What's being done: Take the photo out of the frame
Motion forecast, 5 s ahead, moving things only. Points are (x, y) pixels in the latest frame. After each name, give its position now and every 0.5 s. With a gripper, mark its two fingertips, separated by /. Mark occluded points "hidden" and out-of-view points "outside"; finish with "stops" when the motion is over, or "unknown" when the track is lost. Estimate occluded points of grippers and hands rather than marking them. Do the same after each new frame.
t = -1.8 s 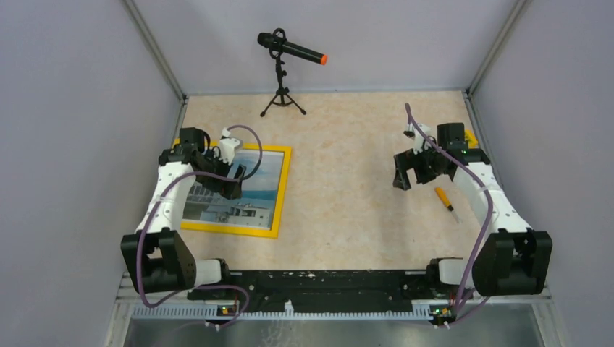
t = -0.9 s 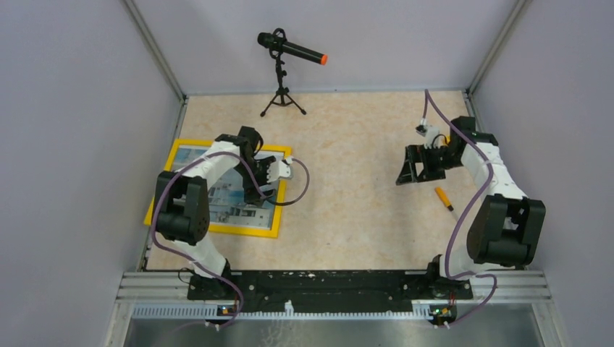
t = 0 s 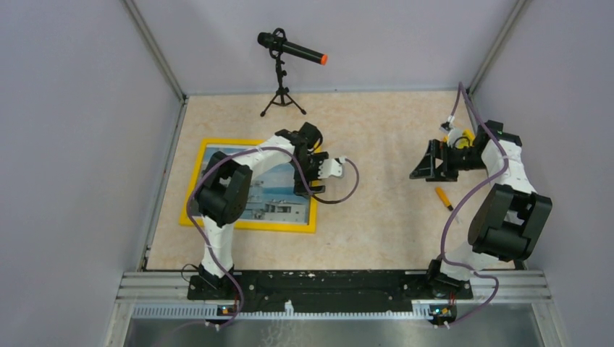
yellow picture frame: (255, 183) (302, 180) (307, 180) (308, 180) (308, 180) (312, 181) (317, 181) (322, 179) (328, 178) (339, 175) (365, 141)
robot's left gripper: (312, 177)/(309, 199) (359, 174)/(358, 196) (351, 166)/(354, 190) (320, 203)/(323, 228) (328, 216)/(328, 235) (328, 224)/(328, 226) (339, 222)/(339, 224) (346, 220)/(346, 222) (354, 218)/(354, 221) (344, 172)/(353, 200) (280, 134)/(302, 155)
robot's right gripper: (411, 176)/(426, 180) (421, 175)/(442, 177) (413, 169)/(431, 172) (398, 178)/(415, 183) (396, 180)/(412, 186) (394, 179)/(408, 187) (388, 184)/(398, 195) (375, 186)/(379, 199) (373, 189)/(374, 192) (380, 182)/(382, 184) (403, 152)/(406, 152)

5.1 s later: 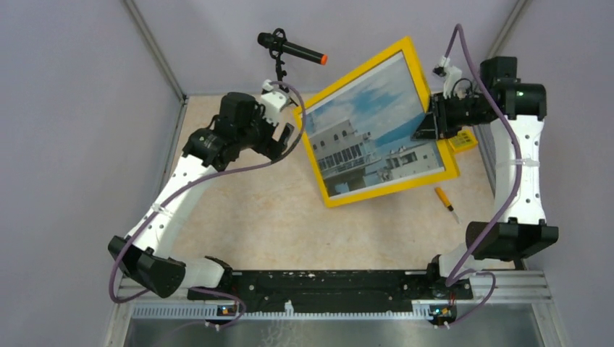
yellow picture frame: (372, 130) (375, 115) (322, 149) (336, 170) (341, 183) (338, 188) stops
robot's left gripper: (262, 130)/(286, 147) (223, 128)/(251, 132) (207, 130)/(234, 129) (207, 132)/(234, 131) (212, 147)/(238, 146) (214, 147)/(239, 149) (228, 152)/(250, 158) (237, 151)/(255, 162) (254, 152)/(270, 165) (269, 146)/(285, 161) (270, 146)/(285, 161)
robot's right gripper: (412, 137)/(415, 136) (404, 127)/(408, 122) (362, 166)/(363, 161) (362, 199)/(362, 191) (353, 227)/(349, 205) (347, 245)/(339, 216) (338, 236)/(334, 204) (405, 184)/(426, 166) (445, 203)/(472, 194) (446, 212)/(463, 205) (447, 211)/(453, 208)

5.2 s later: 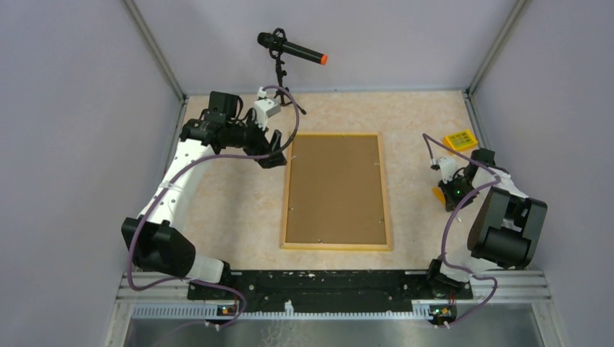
orange-handled screwdriver: (446, 203) (412, 178) (357, 158) (320, 168) (311, 165) (306, 167) (302, 168) (301, 167) (301, 166) (291, 171) (277, 177)
robot's left gripper: (271, 146)/(286, 162) (271, 136)/(289, 145) (279, 142)/(290, 141) (305, 160)/(311, 158) (312, 169)/(314, 168) (302, 167)/(302, 167) (305, 170)/(305, 170) (306, 171)/(306, 171) (307, 167)/(307, 166) (304, 166)/(304, 166) (277, 171)/(279, 172)
robot's right gripper: (449, 209)/(450, 208) (423, 166)/(423, 165) (357, 159)/(357, 158) (326, 171)/(327, 170) (315, 170)/(316, 169) (329, 179)/(333, 162) (322, 185)/(323, 179) (319, 180)/(319, 180) (317, 180)/(317, 179) (319, 178)/(323, 167) (349, 221)/(353, 196)

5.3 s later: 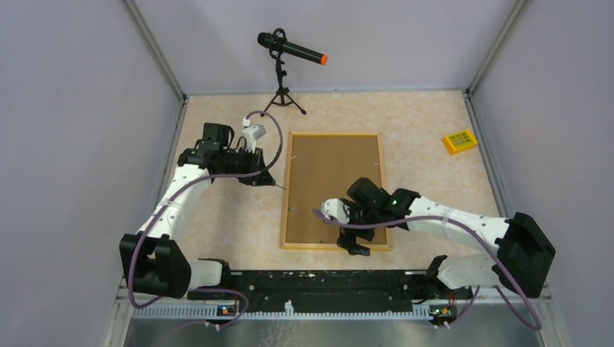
yellow picture frame: (337, 190) (336, 187) (332, 177) stops
orange-handled screwdriver: (269, 181) (266, 187) (272, 178) (280, 178) (281, 179) (283, 179) (285, 183) (286, 185) (286, 185) (290, 189) (284, 188)
robot's left gripper: (272, 181)/(274, 182) (268, 186)/(270, 187) (276, 180)/(278, 182) (283, 181)/(285, 184) (285, 181)/(288, 184) (286, 182)/(288, 185) (286, 187)/(288, 190) (288, 190)/(290, 192) (288, 191)/(291, 194) (297, 194)/(299, 197) (284, 194)/(287, 197)
robot's right gripper: (350, 251)/(351, 224) (346, 244)/(348, 223) (344, 232)/(346, 219) stops

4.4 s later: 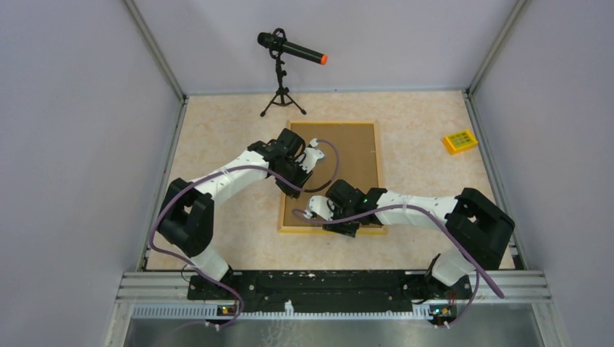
yellow picture frame: (332, 176) (332, 175) (332, 175) (332, 175) (332, 175) (332, 175) (332, 175) (332, 175) (332, 175) (330, 177) (320, 191)
orange-handled screwdriver: (291, 189) (284, 188) (285, 186) (286, 185) (282, 185) (274, 185) (267, 185) (264, 180) (262, 173) (262, 166) (260, 163)
robot's left gripper: (296, 195)/(298, 197) (287, 193)/(289, 196) (285, 193)/(287, 195) (289, 188)/(291, 191) (294, 183)/(297, 186) (276, 176)/(279, 177) (272, 185)/(274, 186) (266, 183)/(269, 184) (264, 171)/(267, 172) (263, 163)/(266, 164) (263, 160)/(266, 161)
robot's right gripper: (342, 230)/(344, 219) (340, 229)/(342, 218) (340, 229)/(342, 218) (340, 229)/(342, 218) (340, 229)/(342, 219) (338, 231)/(341, 217) (345, 232)/(348, 210) (359, 164)/(371, 150) (369, 151)/(384, 145) (372, 168)/(380, 166) (362, 174)/(366, 171)

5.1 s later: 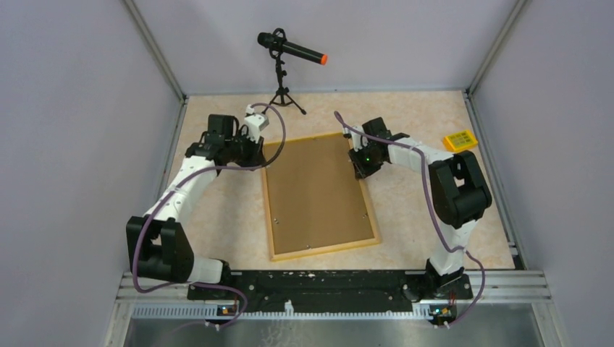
orange-handled screwdriver: (260, 162) (261, 164) (263, 163) (262, 161) (261, 158) (260, 159) (260, 164) (262, 165) (264, 164) (268, 161) (279, 154)
robot's left gripper: (263, 160)/(266, 162) (264, 160)/(267, 162) (266, 160)/(268, 162) (266, 159)/(268, 161) (263, 152)/(266, 154) (263, 155)/(266, 157) (263, 164)/(265, 166) (266, 167)/(268, 169) (268, 163)/(271, 165) (273, 160)/(276, 161) (277, 150)/(279, 151)

